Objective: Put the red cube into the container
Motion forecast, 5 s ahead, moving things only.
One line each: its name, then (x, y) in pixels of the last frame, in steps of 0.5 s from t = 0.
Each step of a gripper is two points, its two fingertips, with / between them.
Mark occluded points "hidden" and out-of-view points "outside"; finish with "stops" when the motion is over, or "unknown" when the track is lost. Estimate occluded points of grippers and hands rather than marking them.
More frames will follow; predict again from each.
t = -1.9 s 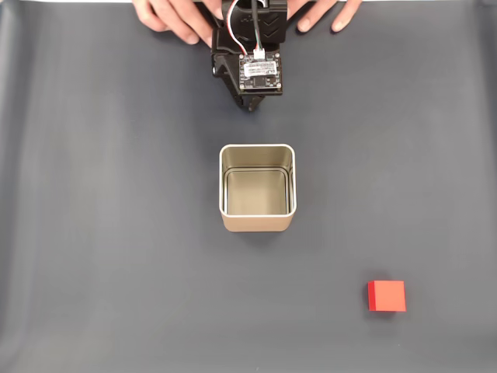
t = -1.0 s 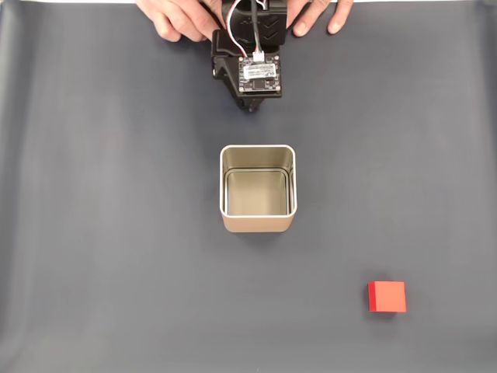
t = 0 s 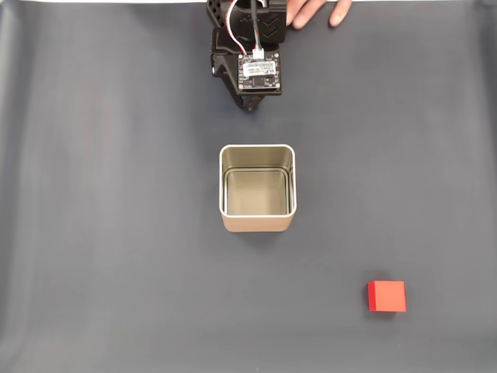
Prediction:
gripper: (245, 96)/(246, 96) (245, 96)/(246, 96) (245, 96)/(246, 96) (246, 96)/(246, 96) (246, 96)/(247, 96) (261, 113)/(261, 113) (286, 107)/(286, 107) (322, 111)/(322, 111) (350, 158)/(356, 156) (344, 218)/(394, 212) (356, 276)/(412, 275)

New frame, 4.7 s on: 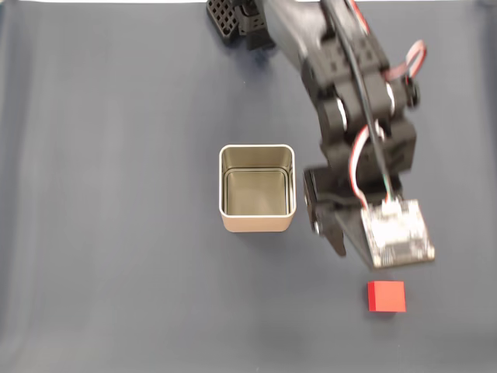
red cube: (387, 296) (387, 296) (387, 296) (387, 296) (387, 297) (362, 274) (320, 234) (279, 195) (263, 181) (264, 184) (265, 188)
gripper: (346, 245)/(404, 240) (368, 280)/(422, 280) (377, 284)/(431, 283) (369, 286)/(422, 287) (373, 295)/(397, 295) (363, 286)/(384, 285) (314, 253)/(339, 251) (254, 187)/(275, 187) (246, 180)/(268, 180) (237, 178)/(265, 180) (237, 174)/(297, 177)

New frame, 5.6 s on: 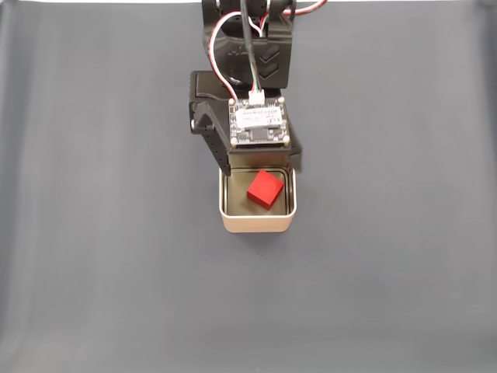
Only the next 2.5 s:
gripper: (233, 175)/(292, 177) (182, 156)/(182, 156) (196, 129)/(196, 129) (242, 125)/(242, 125) (244, 102)/(244, 102) (240, 96)/(240, 96)

